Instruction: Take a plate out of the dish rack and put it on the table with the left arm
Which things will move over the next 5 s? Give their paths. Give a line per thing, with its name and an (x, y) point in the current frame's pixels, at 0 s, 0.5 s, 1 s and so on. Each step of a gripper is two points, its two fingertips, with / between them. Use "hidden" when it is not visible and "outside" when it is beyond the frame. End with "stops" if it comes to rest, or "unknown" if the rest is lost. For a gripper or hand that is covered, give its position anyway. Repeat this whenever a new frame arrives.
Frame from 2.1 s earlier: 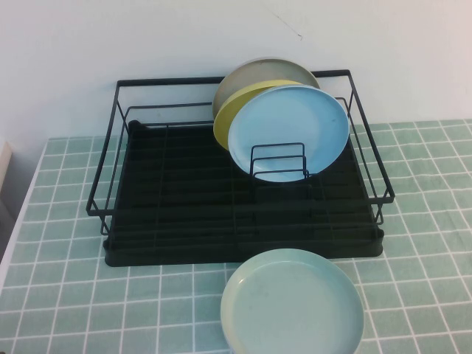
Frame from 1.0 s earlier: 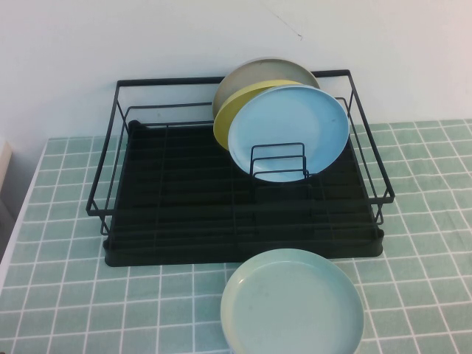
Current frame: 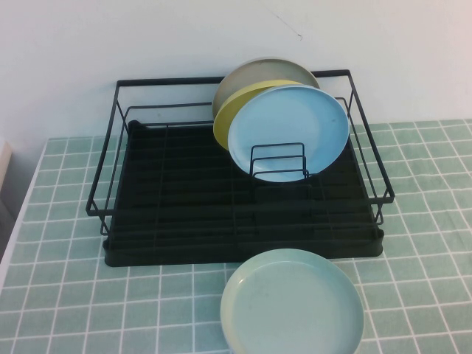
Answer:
light blue plate: (288, 133) (288, 133) (288, 133) (288, 133) (288, 133) (288, 133) (288, 133) (288, 133) (288, 133) (293, 120) (298, 103)
robot's left gripper: outside outside outside outside (107, 86)/(107, 86) (216, 92)/(216, 92) (230, 101)/(247, 119) (229, 112)/(246, 129) (237, 110)/(254, 125) (248, 110)/(250, 112) (252, 112)/(253, 114)

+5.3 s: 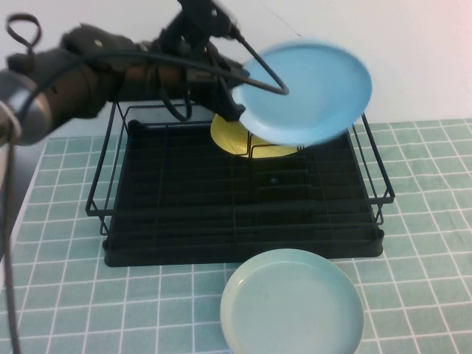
light blue plate: (302, 93) (272, 172) (242, 252) (269, 280) (290, 296) (286, 307) (288, 307) (291, 307) stops
robot's left gripper: (245, 73)/(247, 75) (196, 41)/(197, 42) (155, 202)/(156, 202) (193, 260)/(194, 260) (218, 293)/(218, 293) (204, 301)/(231, 293) (192, 265)/(197, 265) (56, 292)/(56, 292) outside outside outside

